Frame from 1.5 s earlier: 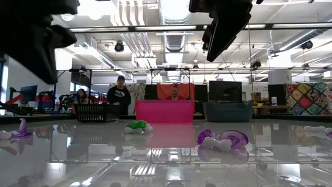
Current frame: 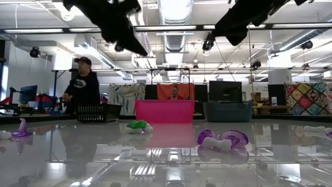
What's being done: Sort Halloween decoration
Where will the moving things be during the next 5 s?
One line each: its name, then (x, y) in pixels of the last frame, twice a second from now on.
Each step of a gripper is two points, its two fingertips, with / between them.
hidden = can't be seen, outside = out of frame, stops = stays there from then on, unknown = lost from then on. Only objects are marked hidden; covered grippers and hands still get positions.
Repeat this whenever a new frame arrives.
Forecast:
purple witch hat: (22, 129) (22, 129) (22, 129) (22, 129) (22, 129) (53, 108) (92, 83) (134, 67) (142, 84) hidden hidden
robot's left gripper: (146, 55)/(146, 55) (118, 72)/(118, 72) (45, 75)/(45, 75) (33, 101)/(22, 99) (30, 120)/(17, 120) (23, 126)/(22, 126) (62, 96)/(62, 96) (140, 60)/(140, 60) (146, 82)/(146, 82) (145, 89)/(146, 89) (151, 69)/(152, 69)
robot's right gripper: (216, 29)/(213, 34) (213, 32)/(211, 36) (212, 30)/(209, 34) (212, 29)/(209, 34) (212, 29)/(209, 34) (212, 30)/(210, 34) (212, 30)/(210, 34) (212, 30)/(210, 34) (211, 28)/(209, 32) (208, 29)/(207, 33) (214, 42)/(214, 47)

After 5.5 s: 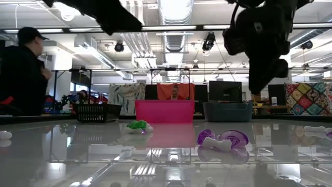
white toy bone: (314, 129) (314, 129) (315, 129) (299, 120) (212, 68) hidden hidden hidden hidden hidden hidden
robot's left gripper: (141, 28)/(141, 26) (124, 15)/(123, 11) (122, 10)/(121, 6) (119, 9)/(117, 4) outside outside outside outside outside (93, 38)/(90, 35) (104, 59)/(98, 56)
robot's right gripper: (252, 91)/(253, 93) (305, 106)/(306, 106) (315, 131)/(315, 130) (307, 132)/(307, 132) (208, 69)/(208, 69) (144, 41)/(144, 41) (117, 61)/(117, 61) (103, 80)/(106, 81) (115, 75)/(119, 77) (170, 51)/(170, 55) (216, 23)/(211, 30)

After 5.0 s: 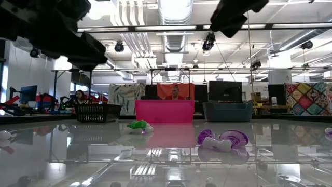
green plastic decoration: (137, 125) (137, 125) (137, 127) (138, 128) (137, 124) (136, 117) (135, 110) (144, 76) (149, 60) (150, 61) (154, 62)
robot's left gripper: (104, 59)/(98, 56) (124, 99)/(117, 98) (134, 110)/(127, 111) (135, 126)/(128, 129) (133, 130)/(129, 132) (131, 129)/(129, 130) (127, 114)/(125, 115) (139, 76)/(138, 76) (142, 65)/(142, 64) (145, 62)/(144, 62) (145, 63)/(145, 63)
robot's right gripper: (216, 23)/(211, 30) (223, 9)/(219, 18) (222, 14)/(217, 22) (221, 13)/(217, 22) (219, 15)/(215, 23) (219, 15)/(215, 24) (216, 18)/(213, 26) (186, 43)/(185, 45) (151, 53)/(154, 55) (149, 62)/(153, 63) (150, 62)/(152, 62)

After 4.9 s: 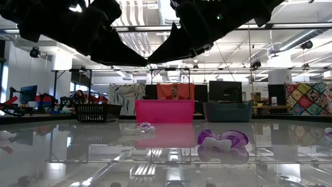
green plastic decoration: (150, 61) (170, 67) (189, 74) (206, 82) (216, 97) (222, 106) (220, 106) hidden hidden hidden hidden
robot's left gripper: (145, 63)/(145, 63) (145, 64)/(145, 63) (141, 63)/(141, 60) (139, 49)/(138, 45) (138, 53)/(137, 49) (138, 54)/(137, 50) (138, 54)/(137, 50) (137, 56)/(136, 53) (134, 62)/(133, 58) (134, 62)/(133, 58) (135, 58)/(135, 54)
robot's right gripper: (150, 62)/(152, 62) (152, 64)/(152, 64) (174, 67)/(175, 67) (214, 83)/(214, 83) (230, 103)/(231, 103) (223, 104)/(224, 104) (218, 104)/(221, 104) (217, 100)/(220, 100) (207, 71)/(209, 72) (205, 52)/(205, 54) (206, 53)/(206, 56)

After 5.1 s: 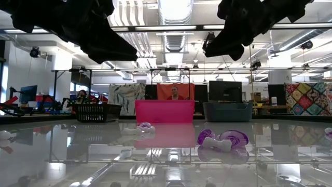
translucent purple decoration: (144, 127) (144, 127) (144, 127) (144, 127) (145, 126) (145, 126) (145, 127) (146, 127) (147, 127) (147, 126) (149, 120)
robot's left gripper: (136, 58)/(135, 53) (145, 79)/(145, 76) (145, 109)/(144, 110) (147, 117)/(147, 119) (144, 122)/(144, 123) (144, 122)/(144, 123) (146, 119)/(146, 119) (146, 118)/(146, 118) (147, 121)/(147, 123) (148, 123)/(148, 124) (149, 119)/(149, 119)

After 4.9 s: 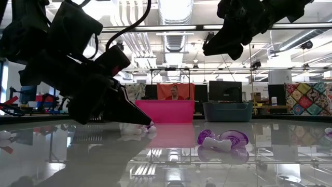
translucent purple decoration: (148, 125) (152, 100) (154, 82) (152, 84) hidden hidden hidden hidden hidden hidden hidden
robot's left gripper: (149, 121)/(149, 121) (151, 111)/(151, 111) (154, 66)/(154, 66) (150, 84)/(150, 84) (150, 88)/(151, 88) (147, 68)/(148, 67) (145, 32)/(145, 30) (144, 25)/(144, 22) stops
robot's right gripper: (204, 50)/(204, 53) (204, 50)/(204, 53) (204, 50)/(204, 53) (204, 50)/(204, 53) (204, 50)/(204, 53) (203, 49)/(204, 53) (209, 52)/(211, 58) (233, 71)/(237, 77) (304, 78)/(310, 85) outside outside

